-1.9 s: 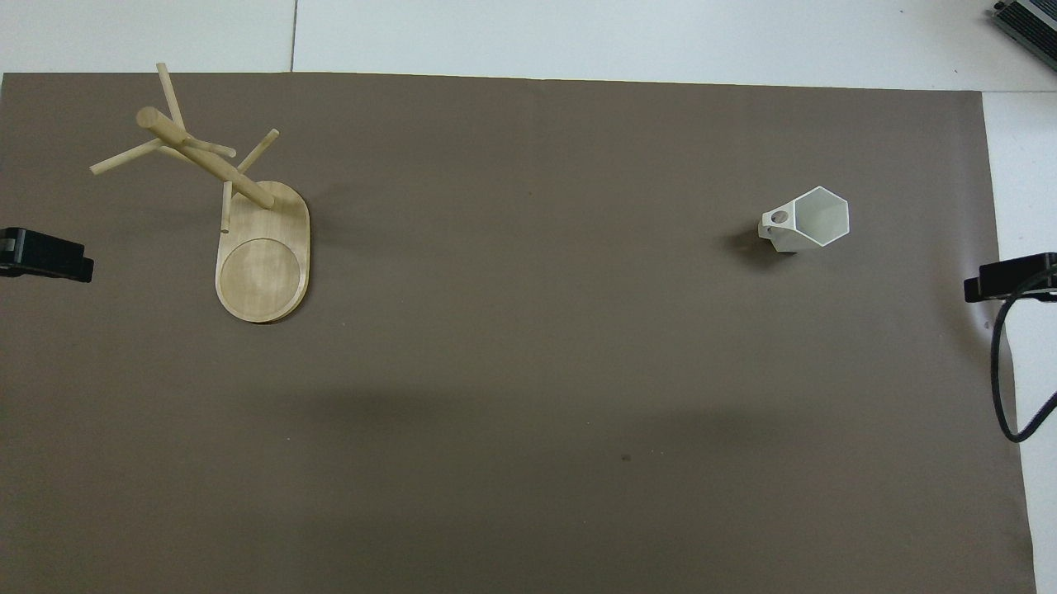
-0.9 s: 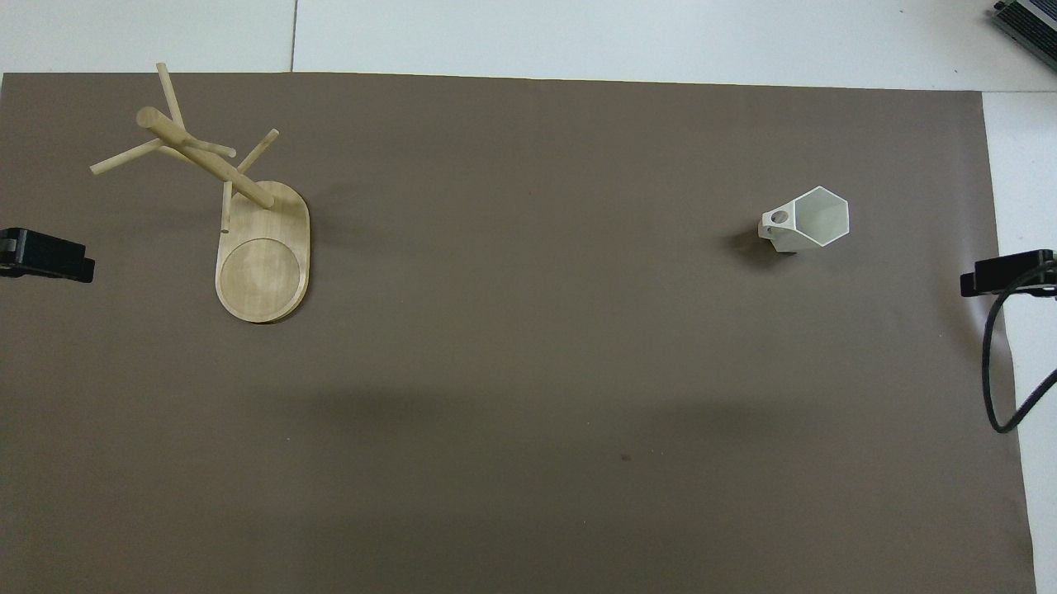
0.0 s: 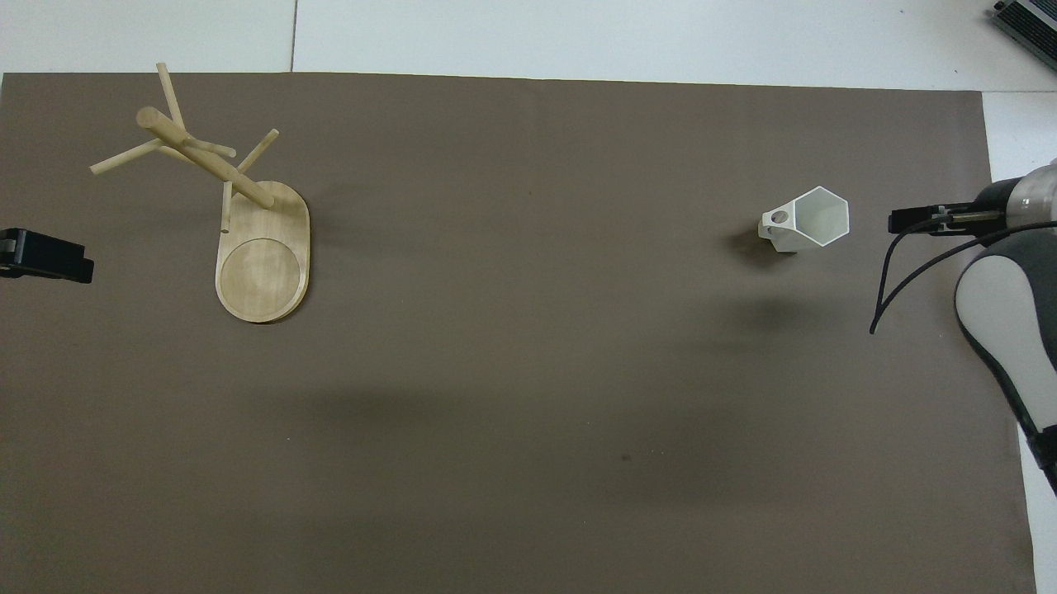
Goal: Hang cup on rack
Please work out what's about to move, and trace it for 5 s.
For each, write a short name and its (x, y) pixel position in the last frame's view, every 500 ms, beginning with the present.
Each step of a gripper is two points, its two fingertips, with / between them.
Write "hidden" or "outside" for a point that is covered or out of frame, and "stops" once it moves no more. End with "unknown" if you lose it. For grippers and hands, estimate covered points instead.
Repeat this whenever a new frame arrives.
white hexagonal cup: (806, 219) (806, 219) (806, 219) (806, 219) (806, 219) (810, 216) (814, 214) (814, 224) (788, 223) (776, 221) (590, 209)
robot's right gripper: (967, 223)/(896, 224) (921, 207)/(858, 209) (902, 202)/(846, 204) (890, 200)/(833, 203) (872, 203)/(822, 206) (855, 204)/(833, 206) (845, 202)/(840, 202) (845, 214)/(842, 214) (814, 208)/(811, 208) (693, 191)/(690, 191) (581, 190)/(578, 190)

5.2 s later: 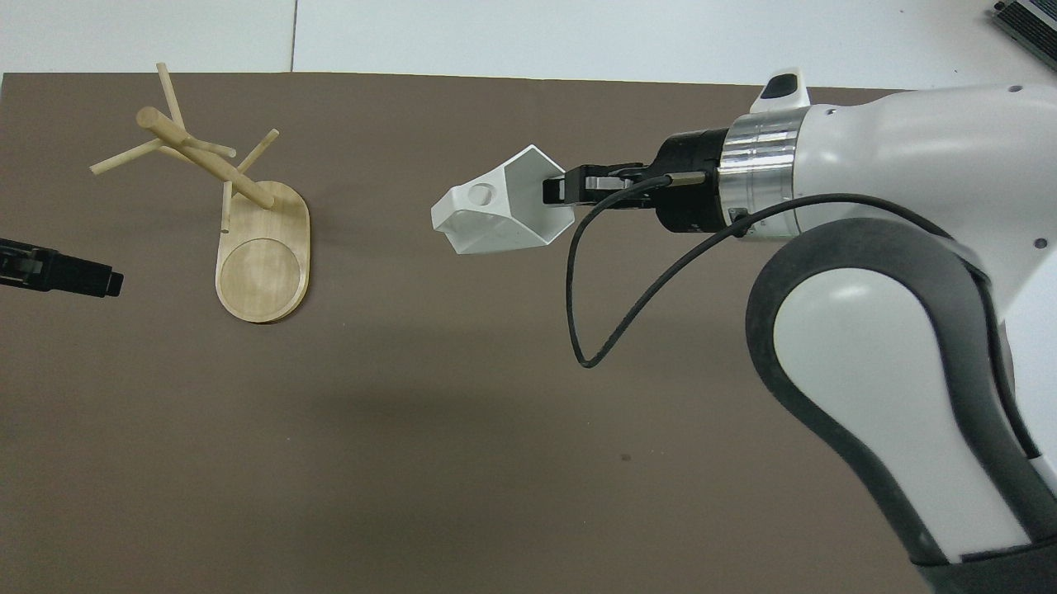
white hexagonal cup: (505, 203) (442, 213) (393, 220) (375, 223) (358, 228) (326, 242) (327, 241) (328, 239) (331, 234) (331, 228) (327, 221)
robot's left gripper: (111, 282)/(20, 266) (143, 274)/(67, 244) (182, 287)/(124, 234) (223, 287)/(182, 212) (284, 290)/(249, 209) (315, 295)/(285, 211) (331, 297)/(303, 211) (336, 289)/(315, 222) (337, 289)/(316, 223) (335, 283)/(314, 220) (330, 273)/(306, 211)
robot's right gripper: (550, 192)/(547, 192) (468, 202)/(465, 202) (443, 210)/(439, 210) (430, 211)/(426, 211) (394, 230)/(390, 230) (382, 235)/(378, 234) (384, 233)/(381, 233) (387, 229)/(383, 228) (388, 228)/(384, 227) (392, 233)/(378, 231) (427, 242)/(357, 227)

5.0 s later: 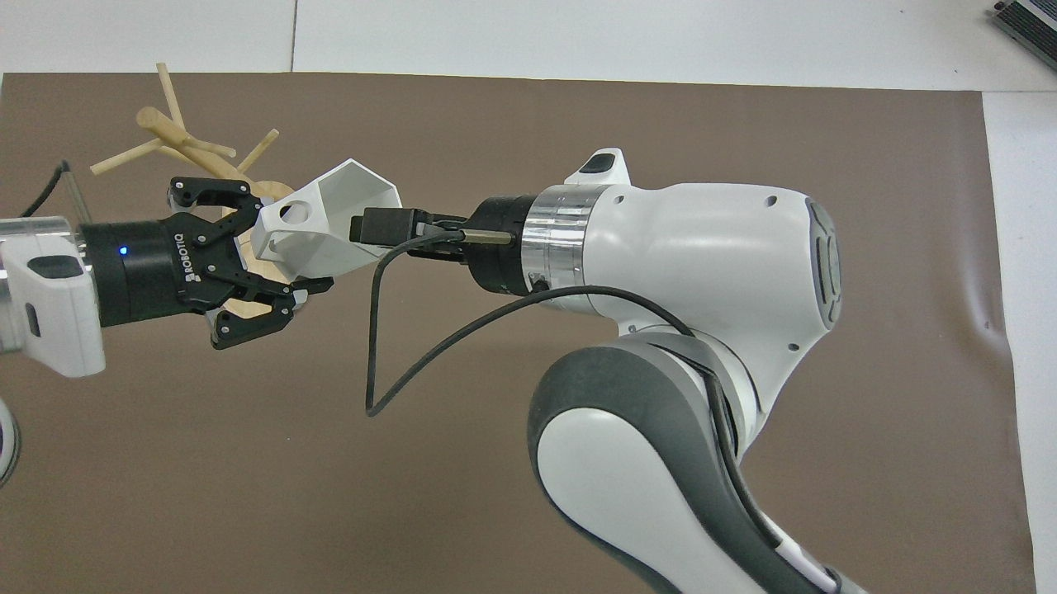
white hexagonal cup: (327, 221) (324, 217) (303, 204) (284, 194) (280, 182) (268, 168) (257, 162) (254, 162) (248, 158) stops
robot's left gripper: (330, 275)/(307, 212) (325, 264)/(295, 210) (305, 257)/(268, 215) (298, 241)/(257, 211) (299, 224)/(258, 202) (295, 207)/(254, 197) (291, 194)/(251, 194) (293, 190)/(255, 195) (287, 183)/(252, 193) stops
robot's right gripper: (424, 242)/(357, 228) (500, 222)/(432, 197) (691, 211)/(629, 198) (855, 230)/(780, 245) (1002, 229)/(921, 238) (1034, 226)/(951, 231) (1053, 235)/(966, 236) (1041, 251)/(956, 251) (1046, 253)/(960, 252) (1047, 252)/(962, 252) outside/(985, 252)

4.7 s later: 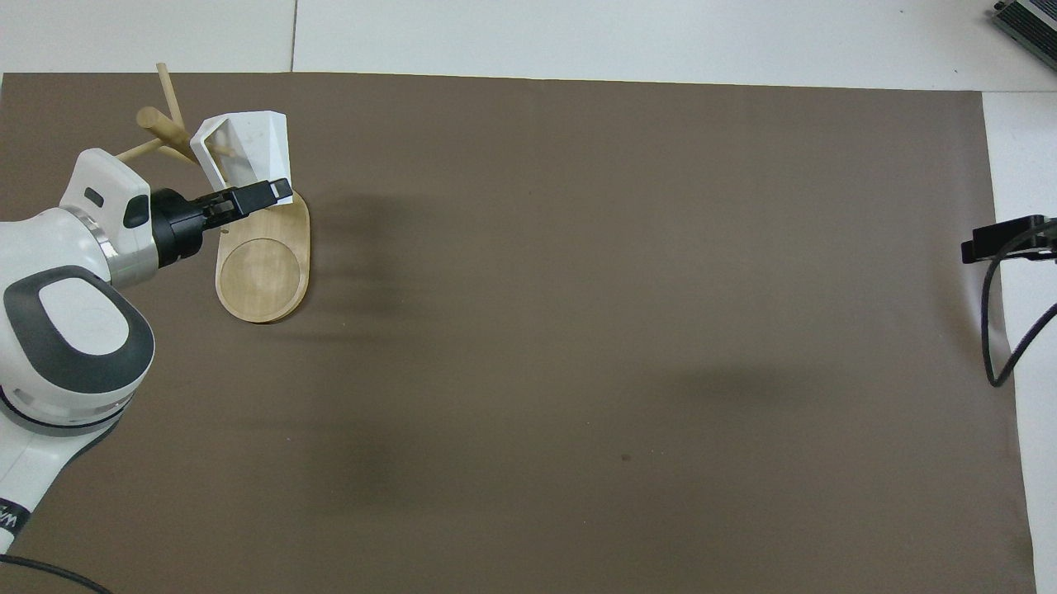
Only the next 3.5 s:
robot's left gripper: (286, 184)/(252, 195) (278, 185)/(246, 197) (274, 183)/(233, 199) (252, 181)/(205, 192) (192, 230)/(131, 226) (111, 273)/(27, 257) (132, 296)/(42, 272) (125, 282)/(30, 264)

